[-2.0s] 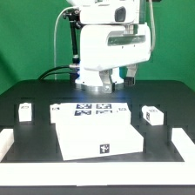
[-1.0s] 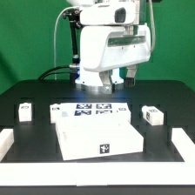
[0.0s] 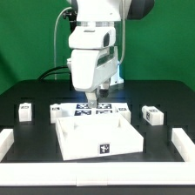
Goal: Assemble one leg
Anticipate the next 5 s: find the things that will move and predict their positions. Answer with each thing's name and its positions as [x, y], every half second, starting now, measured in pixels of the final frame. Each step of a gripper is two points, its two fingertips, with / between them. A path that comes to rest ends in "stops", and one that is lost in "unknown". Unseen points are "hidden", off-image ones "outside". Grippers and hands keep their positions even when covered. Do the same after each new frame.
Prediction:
white square tabletop: [97, 135] [97, 135] [97, 135] [97, 135] [96, 134] [94, 133] [94, 133] [94, 139] [118, 142] [134, 146] [142, 147]
gripper: [94, 106]/[102, 98] [91, 112]/[90, 104] [95, 115]/[90, 106] [95, 126]/[91, 115] [93, 123]/[91, 119] [92, 121]/[92, 120] [92, 121]/[92, 120] [96, 127]/[95, 126] [119, 128]/[119, 127] [140, 133]/[139, 132] [141, 135]/[140, 133]

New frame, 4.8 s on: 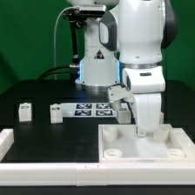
gripper: [141, 134]/[140, 133] [142, 139]/[139, 130] [143, 141]/[138, 128] [139, 137]/[136, 124] [138, 113]/[138, 104] [135, 114]/[142, 105] [134, 110]/[158, 105] [142, 109]/[167, 106] [142, 108]/[167, 105] [144, 106]/[168, 103] [141, 113]/[165, 110]

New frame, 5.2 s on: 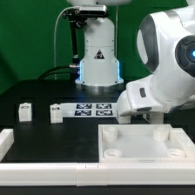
white table leg with tags: [153, 115] [152, 115] [153, 108] [154, 96] [158, 96] [159, 98] [161, 94] [166, 99] [177, 104] [181, 111] [181, 118]
gripper: [141, 115]/[165, 112] [147, 115]/[158, 113] [147, 115]/[158, 113] [148, 96]/[159, 95] [153, 94]/[164, 93] [153, 97]/[165, 96] [154, 94]/[167, 92] [160, 99]/[173, 97] [172, 106]/[185, 104] [168, 112]/[181, 110] [173, 122]/[187, 120]

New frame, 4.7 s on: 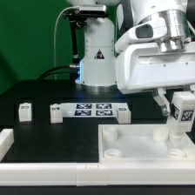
white table leg with tags: [182, 115] [180, 121] [179, 128] [178, 133] [179, 134] [179, 134] [179, 134] [179, 134] [179, 134] [179, 134] [176, 134]
gripper: [172, 113]/[186, 111] [171, 127]/[185, 125] [169, 131]/[182, 129] [168, 133]/[182, 132] [160, 136]/[189, 132] [159, 136]/[190, 132] [157, 134]/[189, 129] [163, 126]/[193, 120] [166, 130]/outside [161, 133]/outside [161, 135]/[187, 129]

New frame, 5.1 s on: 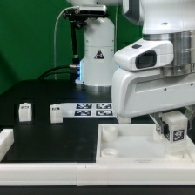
white table leg with tags: [175, 133] [174, 133] [173, 133] [172, 134] [173, 134] [171, 133] [171, 133] [171, 133] [172, 132] [175, 134] [177, 135]
gripper: [165, 134]/[183, 130] [166, 133]/[182, 130] [165, 132]/[183, 131] [166, 130]/[179, 133] [168, 129]/[181, 134] [160, 130]/outside [155, 134]/[193, 130] [157, 136]/[185, 130] [163, 135]/[179, 131] [167, 133]/[183, 133] [170, 132]/[182, 137]

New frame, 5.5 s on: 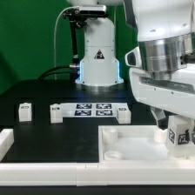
gripper: [167, 130]/[188, 139] [163, 133]/outside [163, 137]/outside [165, 137]/[193, 130] [169, 136]/[185, 132] [168, 134]/[186, 134] [177, 133]/[190, 136] [179, 131]/outside [163, 134]/outside [163, 140]/outside [169, 140]/[191, 136]

